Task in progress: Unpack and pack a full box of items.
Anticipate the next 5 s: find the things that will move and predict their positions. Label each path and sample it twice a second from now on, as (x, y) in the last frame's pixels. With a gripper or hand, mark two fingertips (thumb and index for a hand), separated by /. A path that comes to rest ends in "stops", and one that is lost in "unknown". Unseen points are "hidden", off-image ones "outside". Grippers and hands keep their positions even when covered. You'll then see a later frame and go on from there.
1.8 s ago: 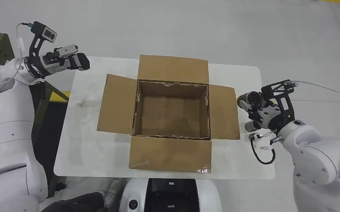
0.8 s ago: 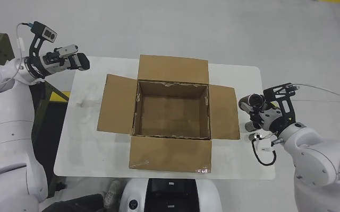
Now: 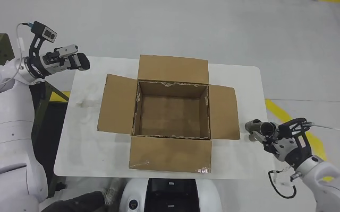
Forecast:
large dark metal sleeve: (262, 130) (258, 138) (254, 147) (252, 151) stops
robot's right gripper: (253, 131)/(265, 126) (253, 149)/(265, 144) (247, 152)/(258, 147) (245, 152)/(256, 149) (243, 150)/(254, 147) (243, 148)/(254, 146) (242, 151)/(258, 148) (245, 154)/(275, 149) (245, 156)/(276, 149) (240, 158)/(270, 153) (239, 155)/(267, 152)

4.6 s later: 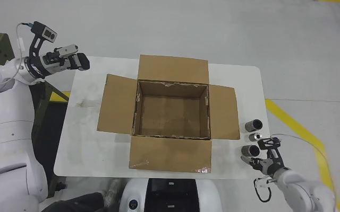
large dark metal sleeve: (250, 151) (250, 151) (251, 151) (251, 150) (253, 149) (257, 136) (249, 120) (224, 112) (196, 110) (189, 109) (187, 109)
robot's right gripper: (240, 158)/(269, 153) (238, 154)/(266, 152) (242, 151)/(259, 150) (245, 149)/(256, 148) (246, 149)/(258, 148) (251, 135)/(265, 134) (245, 121)/(259, 118) (215, 111)/(228, 105) (189, 113)/(201, 105) (182, 111)/(194, 104) (182, 112)/(194, 104)

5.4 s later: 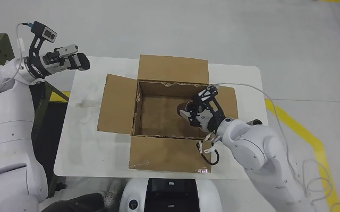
large dark metal sleeve: (186, 109) (167, 112) (161, 113) (160, 113) stops
robot's right gripper: (180, 111)/(192, 104) (163, 114)/(173, 106) (155, 116)/(164, 109) (152, 115)/(161, 109) (151, 115)/(160, 108) (145, 117)/(163, 103) (146, 116)/(167, 99) (160, 122)/(181, 102) (182, 125)/(206, 105) (210, 127)/(237, 113) (228, 133)/(256, 123)

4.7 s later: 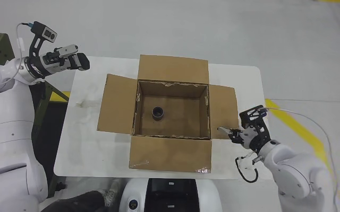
small silver metal sleeve: hidden (255, 137) (255, 137) (255, 137) (255, 137) (255, 137) (256, 137) (256, 138) (257, 133) (259, 126) (248, 115)
robot's right gripper: (216, 129)/(244, 117) (235, 134)/(263, 126) (242, 139)/(269, 133) (244, 142)/(270, 138) (243, 141)/(270, 137) (241, 139)/(267, 136) (245, 136)/(259, 134) (248, 136)/(255, 135) (251, 136)/(258, 135) (255, 128)/(262, 126) (242, 113)/(250, 109)

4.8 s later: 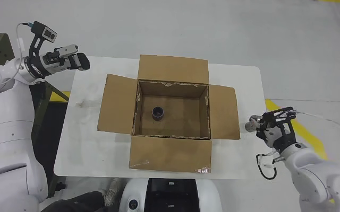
small silver metal sleeve: (260, 121) (231, 106) (200, 105) (183, 108) (175, 110) (172, 110) (172, 112) (170, 114) stops
robot's right gripper: (252, 119)/(260, 116) (221, 105)/(229, 100) (193, 104)/(200, 98) (174, 110)/(179, 104) (169, 112)/(174, 106) (168, 111)/(173, 107) (167, 114)/(172, 110) (164, 118)/(172, 110) (163, 114)/(173, 104) (166, 111)/(179, 100) (175, 111)/(190, 99)

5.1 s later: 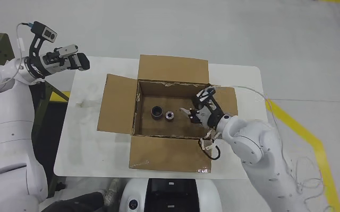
large dark metal sleeve: hidden hidden (253, 126) (253, 126) (253, 126) (253, 126) (253, 126) (253, 125) (253, 124) (260, 119) (261, 103)
robot's right gripper: (178, 111)/(193, 99) (206, 110)/(224, 101) (233, 114)/(255, 109) (249, 117)/(271, 115) (253, 124)/(277, 124) (247, 126)/(275, 128) (242, 123)/(268, 125) (242, 122)/(261, 123) (246, 122)/(258, 122) (254, 116)/(266, 116) (253, 101)/(268, 100)

